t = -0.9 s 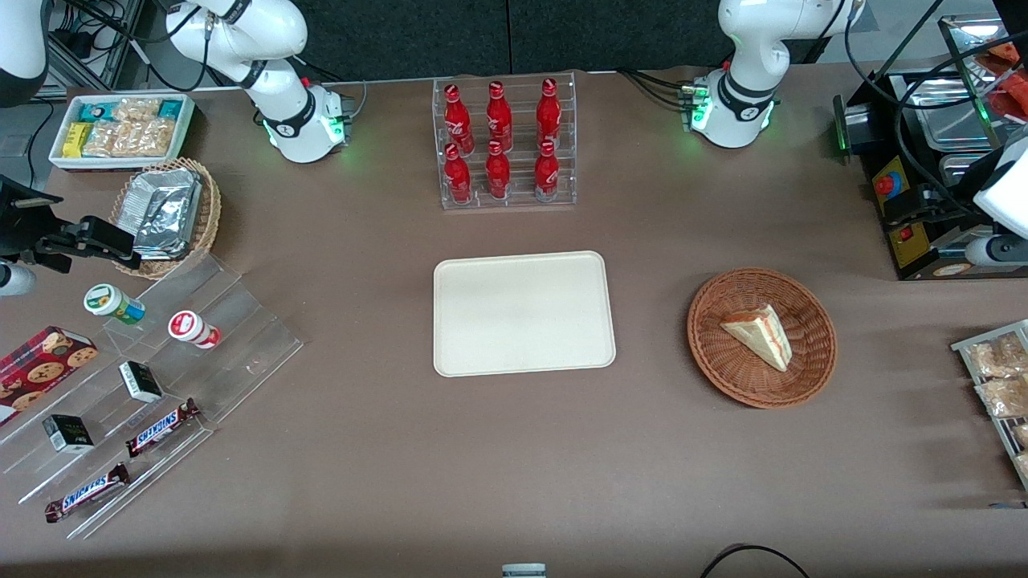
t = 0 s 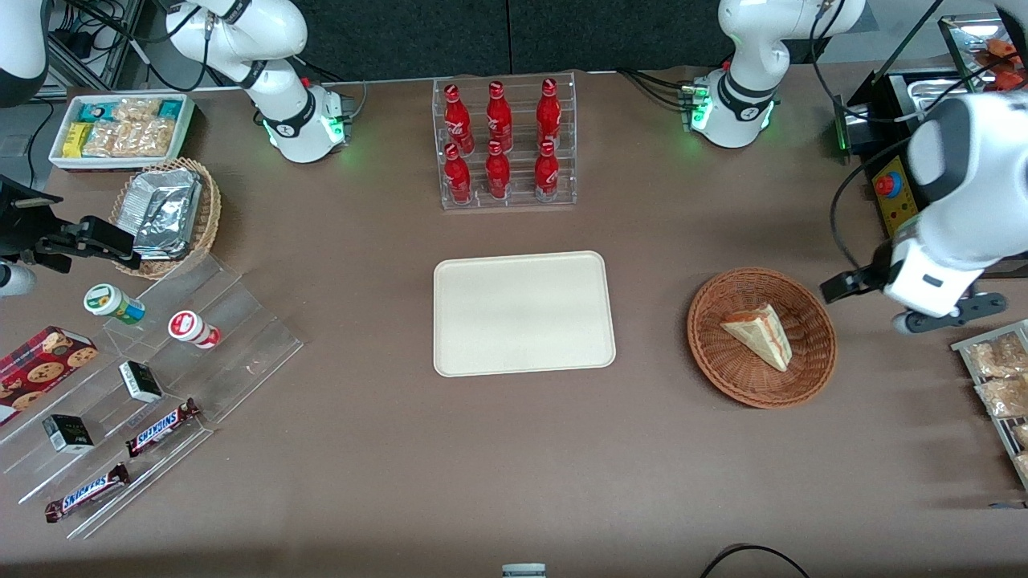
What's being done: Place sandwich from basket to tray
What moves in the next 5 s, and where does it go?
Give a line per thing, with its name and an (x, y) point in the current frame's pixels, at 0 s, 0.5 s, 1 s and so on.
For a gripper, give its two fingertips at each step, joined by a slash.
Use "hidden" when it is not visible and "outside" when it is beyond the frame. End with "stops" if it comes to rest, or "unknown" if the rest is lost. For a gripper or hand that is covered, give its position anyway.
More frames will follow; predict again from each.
triangular sandwich: (760, 336) (760, 336) (760, 336) (760, 337) (760, 342) (758, 330) (679, 315) (583, 298) (545, 301) (523, 305) (523, 306)
gripper: (830, 296)/(883, 282) (776, 319)/(809, 292) (763, 325)/(792, 297) (750, 337)/(777, 310) (755, 333)/(765, 323) (759, 317)/(764, 312) (678, 295)/(686, 291) (574, 276)/(582, 275) (531, 278)/(539, 277) (520, 289)/(526, 288) (510, 291)/(534, 289)

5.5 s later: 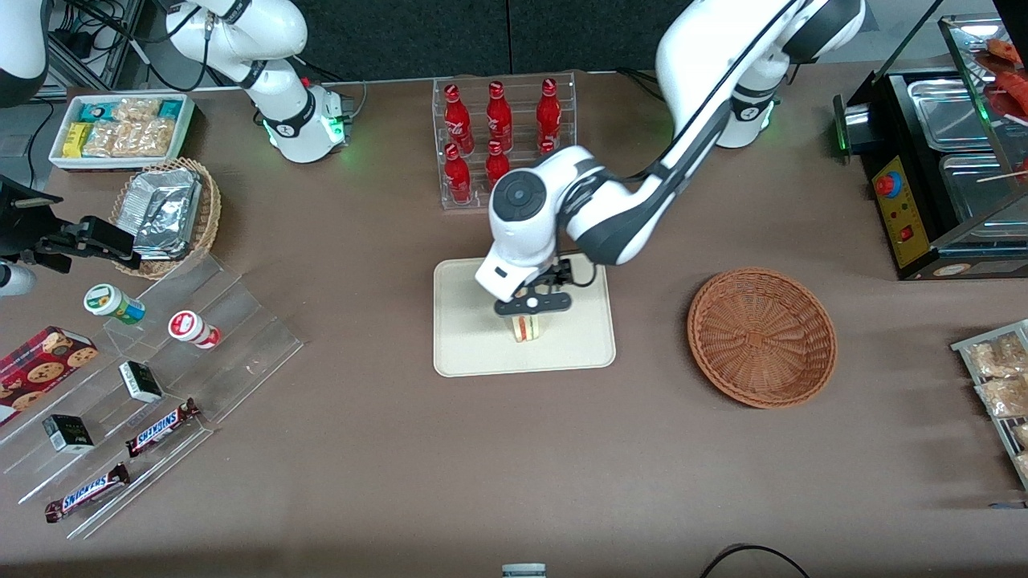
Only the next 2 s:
gripper: (510, 294)/(555, 289) (598, 298)/(650, 279) (705, 282)/(763, 265) (783, 258)/(846, 249) (864, 222)/(931, 222)

